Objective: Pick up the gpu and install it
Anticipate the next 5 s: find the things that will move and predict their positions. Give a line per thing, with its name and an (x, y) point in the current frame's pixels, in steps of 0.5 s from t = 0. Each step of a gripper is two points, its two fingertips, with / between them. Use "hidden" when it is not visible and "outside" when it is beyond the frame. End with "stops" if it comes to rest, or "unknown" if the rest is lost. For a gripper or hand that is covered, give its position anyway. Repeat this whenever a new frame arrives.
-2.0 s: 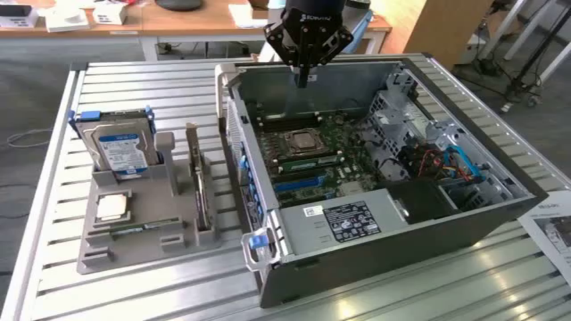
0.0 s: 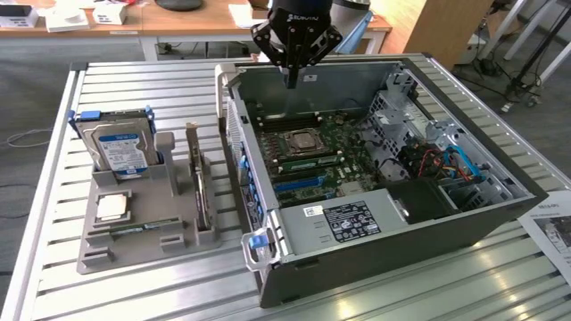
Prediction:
black two-finger gripper: (289, 88)/(294, 88) (278, 90)/(283, 90) (268, 92)/(273, 92) (257, 94)/(263, 94) (248, 99)/(253, 99) (239, 105)/(244, 105) (231, 111)/(237, 111) (225, 119)/(230, 119) (218, 127)/(223, 127) (214, 133)/(219, 133) (210, 140)/(215, 140)

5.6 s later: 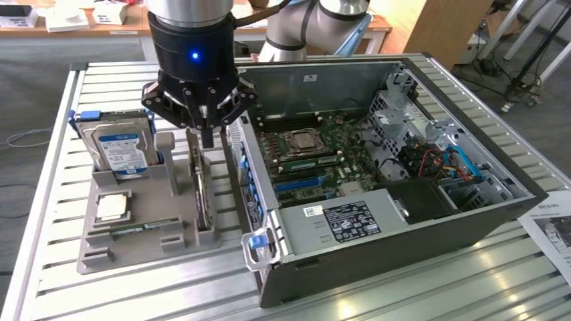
black two-finger gripper: (205, 147)/(211, 147) (199, 144)/(204, 144) (192, 144)/(197, 144) (186, 144)/(192, 144) (186, 144)/(192, 144) (186, 144)/(192, 144) (182, 144)/(195, 144) (176, 146)/(202, 143) (170, 148)/(209, 144) (170, 152)/(209, 148) (170, 160)/(208, 156)

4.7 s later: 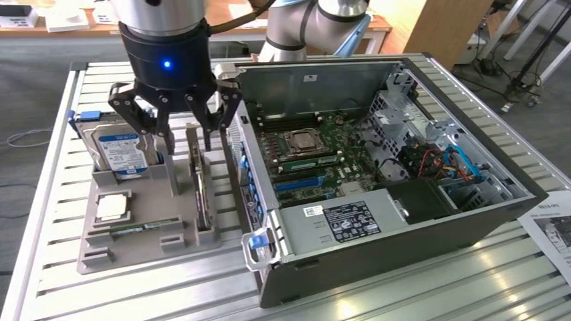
black two-finger gripper: (170, 154)/(209, 150) (171, 162)/(208, 159) (173, 167)/(210, 163) (175, 171)/(211, 167) (177, 174)/(213, 171) (178, 178)/(214, 176) (179, 182)/(215, 179) (181, 185)/(216, 182) (182, 187)/(216, 185) stops

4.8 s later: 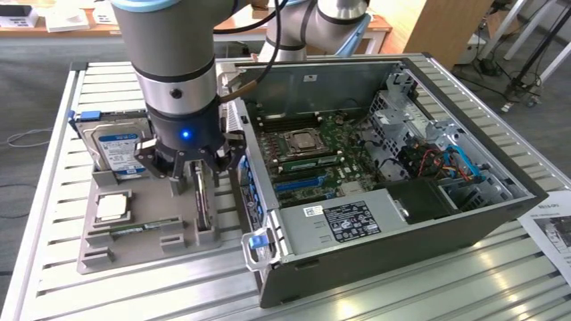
black two-finger gripper: (183, 189)/(217, 186) (182, 191)/(215, 188) (181, 192)/(214, 189) (180, 194)/(213, 191) (179, 195)/(211, 192) (180, 196)/(211, 193) (181, 197)/(211, 194) (182, 198)/(211, 195) (183, 200)/(211, 196) (186, 199)/(209, 197) (189, 199)/(207, 197)

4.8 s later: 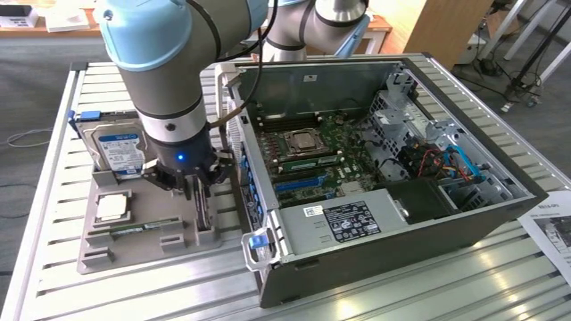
graphics card: (199, 185) (199, 185) (199, 184) (198, 183) (198, 182) (196, 176) (194, 169) (193, 162) (192, 154) (191, 147) (199, 135)
black two-finger gripper: (188, 199)/(208, 197) (191, 199)/(207, 197) (193, 198)/(206, 197) (192, 197)/(206, 195) (192, 196)/(205, 194) (190, 189)/(204, 187) (188, 181)/(203, 179) (187, 172)/(203, 170) (187, 163)/(203, 160) (186, 153)/(203, 151) (192, 141)/(210, 139)

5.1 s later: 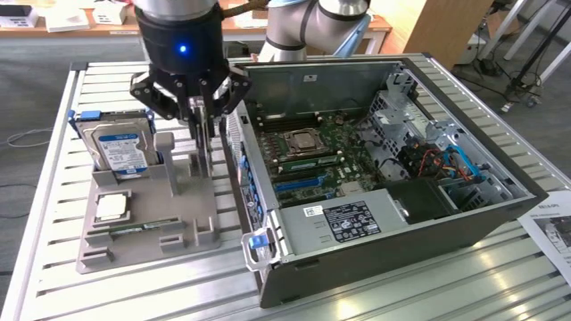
graphics card: (202, 133) (211, 122) (220, 114) (235, 104) (250, 99) (265, 97) (280, 95) (297, 94) (312, 92) (327, 91) (338, 90)
black two-finger gripper: (194, 138)/(211, 136) (202, 127)/(221, 126) (210, 118)/(228, 117) (224, 107)/(242, 106) (239, 102)/(257, 101) (255, 99)/(273, 99) (270, 98)/(288, 97) (287, 96)/(305, 96) (302, 95)/(320, 95) (317, 94)/(335, 94) (328, 94)/(345, 94)

